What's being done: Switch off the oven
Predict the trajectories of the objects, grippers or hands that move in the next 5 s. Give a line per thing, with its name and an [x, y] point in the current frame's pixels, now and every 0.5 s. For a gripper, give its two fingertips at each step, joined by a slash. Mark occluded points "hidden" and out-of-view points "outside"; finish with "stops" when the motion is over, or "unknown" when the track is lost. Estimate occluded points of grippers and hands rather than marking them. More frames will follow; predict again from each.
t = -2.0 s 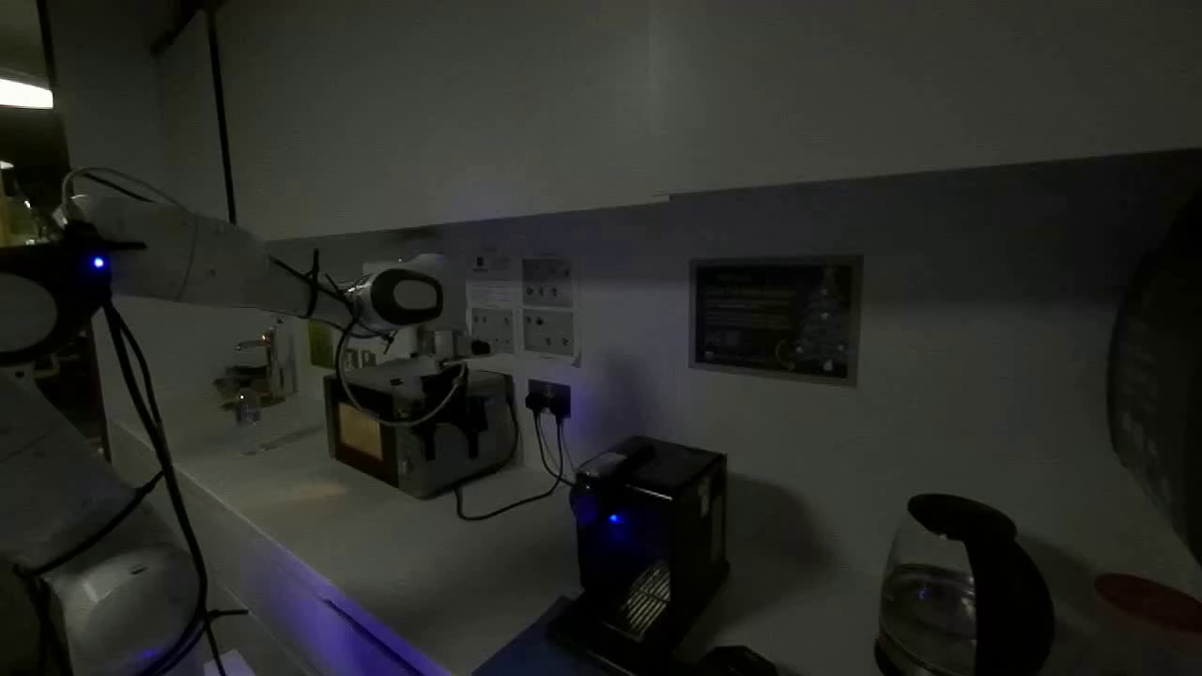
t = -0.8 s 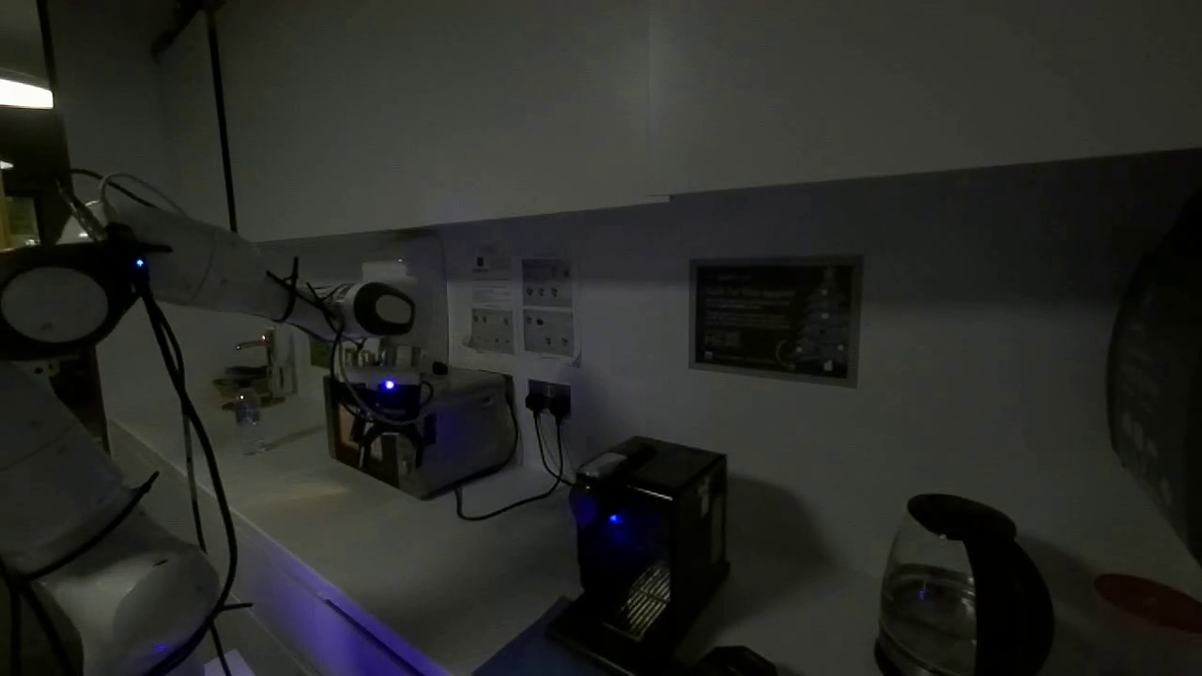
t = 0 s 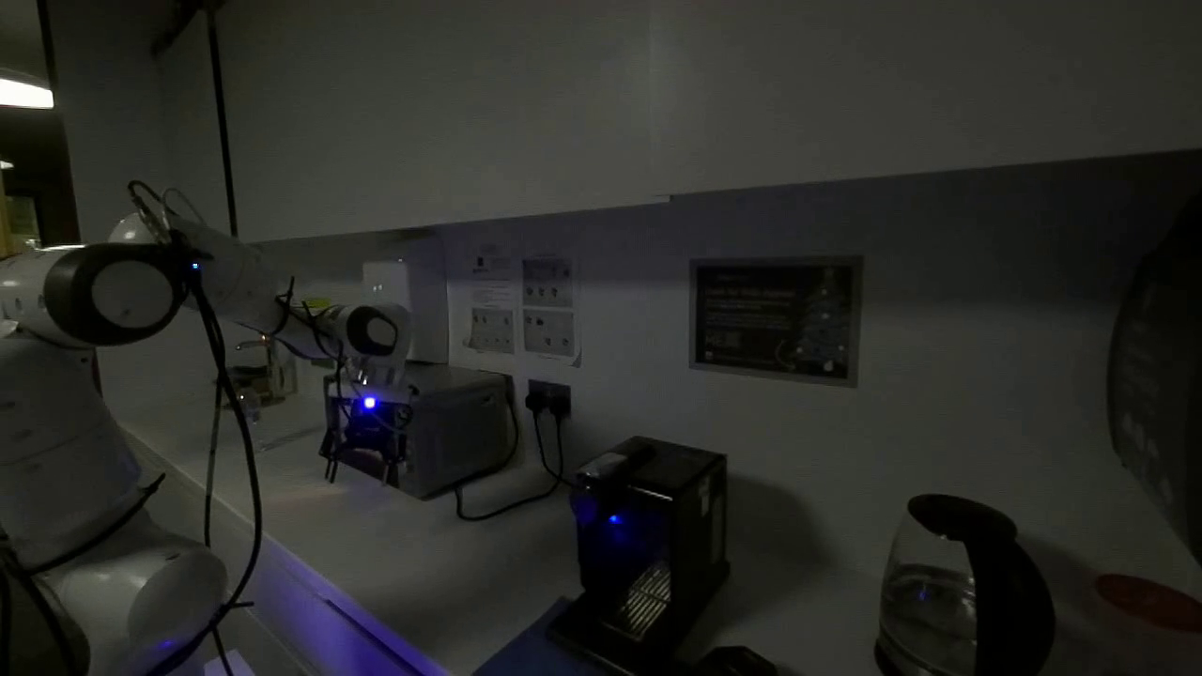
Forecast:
gripper: [384, 487]/[334, 485] [394, 476]/[347, 480] [390, 461]/[346, 469] [382, 454]/[353, 462] [374, 455]/[371, 456] [371, 459]/[371, 459] [371, 461]/[371, 461] [365, 479]/[365, 480] [351, 482]/[350, 482] [359, 475]/[358, 475] [372, 463]/[372, 463]

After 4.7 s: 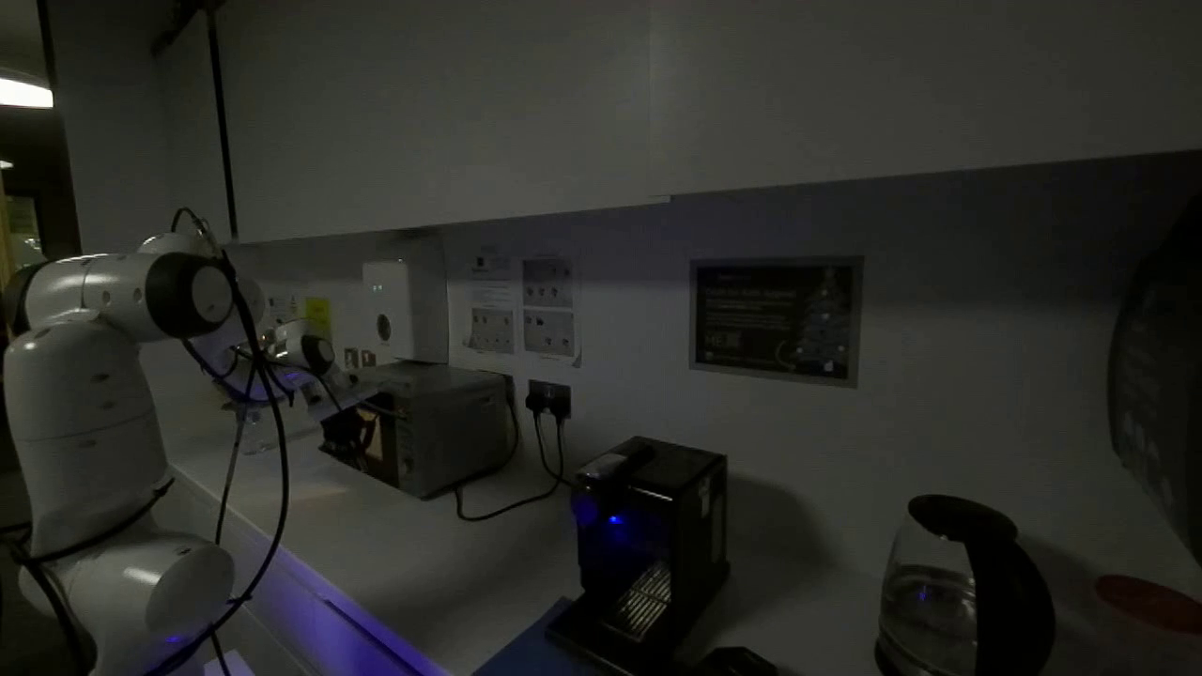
gripper: [366, 469]/[366, 469] [376, 460]/[375, 460] [385, 456]/[385, 457] stops

